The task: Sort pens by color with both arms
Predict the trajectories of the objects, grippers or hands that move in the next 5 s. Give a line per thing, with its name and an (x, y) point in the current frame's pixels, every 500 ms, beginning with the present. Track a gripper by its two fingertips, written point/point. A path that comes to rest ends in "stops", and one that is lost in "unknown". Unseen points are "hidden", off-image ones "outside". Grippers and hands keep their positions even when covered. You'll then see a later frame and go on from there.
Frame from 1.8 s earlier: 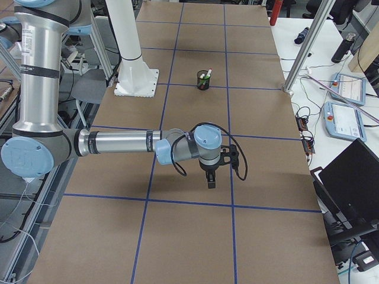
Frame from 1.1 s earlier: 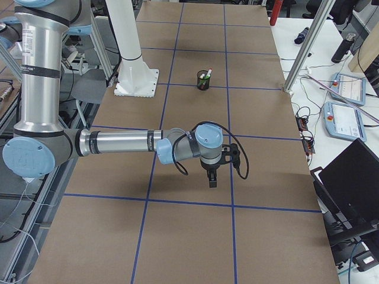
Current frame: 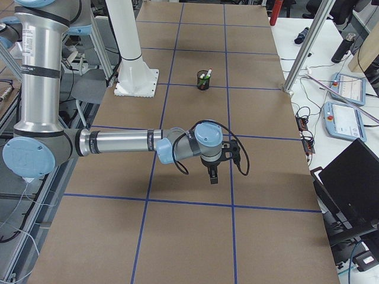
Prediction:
robot's right gripper: (210, 160)/(213, 180) (211, 160)/(214, 179) (210, 158)/(213, 178) (214, 148)/(216, 167) (223, 110)/(224, 126) (214, 76)/(217, 91) (206, 64)/(210, 75) (202, 68)/(206, 73) (202, 70)/(206, 74) stops

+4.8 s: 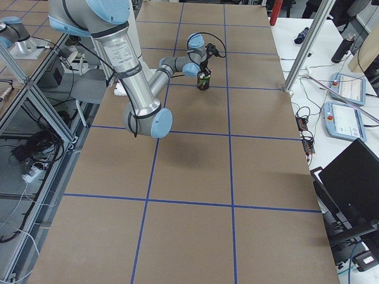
blue marker pen: (203, 80) (203, 80) (203, 80) (204, 79) (205, 74) (209, 66) (230, 73) (251, 81) (263, 88) (259, 94) (254, 100)
robot's right gripper: (203, 71)/(207, 75) (202, 71)/(206, 76) (203, 73)/(205, 75) (203, 73)/(205, 75) (204, 67)/(206, 68) (210, 58)/(211, 60) (228, 58)/(229, 60) (253, 73)/(253, 75) (259, 84)/(259, 87) (252, 91)/(252, 93) (251, 93)/(251, 95)

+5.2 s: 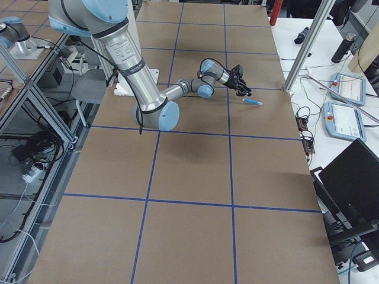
white marker with red cap: hidden hidden hidden hidden (207, 77) (207, 77) (207, 77) (207, 76) (213, 74) (226, 72) (238, 70)
robot's left gripper: outside outside (214, 12)/(218, 15) (208, 39)/(213, 44) (207, 53)/(213, 58) (211, 60)/(218, 65) (210, 67)/(215, 71) (209, 69)/(213, 72) (214, 63)/(216, 64) (229, 41)/(231, 41) (239, 52)/(240, 52)
robot's right gripper: (251, 89)/(251, 94) (250, 84)/(251, 96) (247, 94)/(248, 109) (243, 102)/(243, 117) (242, 103)/(242, 119) (242, 109)/(242, 125) (241, 110)/(242, 126) (242, 110)/(242, 126) stops

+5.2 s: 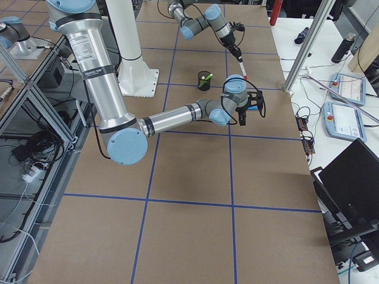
white marker with red cap: (243, 70) (246, 84) (247, 91) (247, 93) (247, 94) (247, 96) stops
robot's left gripper: (241, 61)/(242, 61) (245, 79)/(246, 80) (248, 83)/(249, 84) (247, 85)/(249, 86) (246, 79)/(251, 84) (252, 57)/(257, 61) (247, 29)/(250, 32) (241, 16)/(244, 18) stops
robot's right gripper: (243, 107)/(244, 123) (244, 106)/(245, 121) (245, 106)/(245, 121) (245, 106)/(245, 121) (245, 105)/(246, 120) (246, 90)/(245, 106) (230, 73)/(228, 88) (211, 65)/(210, 79) (202, 64)/(201, 78) (204, 69)/(205, 81) (209, 69)/(211, 79)

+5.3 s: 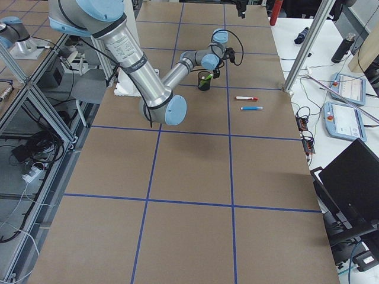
green highlighter pen: (205, 80) (205, 80) (205, 80) (206, 80) (206, 79) (210, 73) (222, 69) (242, 70) (259, 70) (256, 76) (254, 81)
robot's right gripper: (212, 68)/(215, 78) (213, 68)/(215, 76) (213, 69)/(215, 76) (212, 71)/(214, 78) (212, 75)/(212, 77) (215, 70)/(215, 72) (225, 57)/(226, 59) (243, 57)/(244, 59) (260, 61)/(260, 63) (258, 63)/(258, 64) (251, 73)/(251, 75)

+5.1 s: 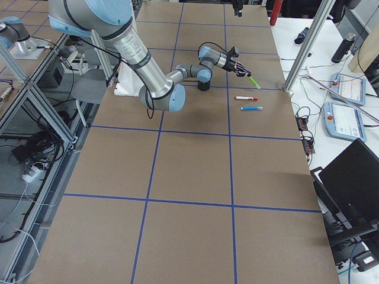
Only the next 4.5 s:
green highlighter pen: (253, 82) (253, 83) (251, 84) (247, 87) (244, 89) stops
robot's left gripper: (237, 15)/(240, 16) (236, 15)/(240, 17) (236, 15)/(240, 17) (236, 15)/(240, 16) (232, 22)/(237, 23) (222, 42)/(227, 46) (220, 61)/(226, 68) (214, 67)/(219, 78) (207, 72)/(210, 82) (207, 75)/(209, 81)
robot's right gripper: (251, 74)/(251, 75) (249, 78)/(250, 79) (249, 76)/(249, 77) (245, 68)/(247, 75) (247, 68)/(249, 79) (252, 83)/(254, 97) (256, 101)/(257, 116) (254, 118)/(255, 134) (254, 121)/(254, 138) (254, 122)/(254, 138)

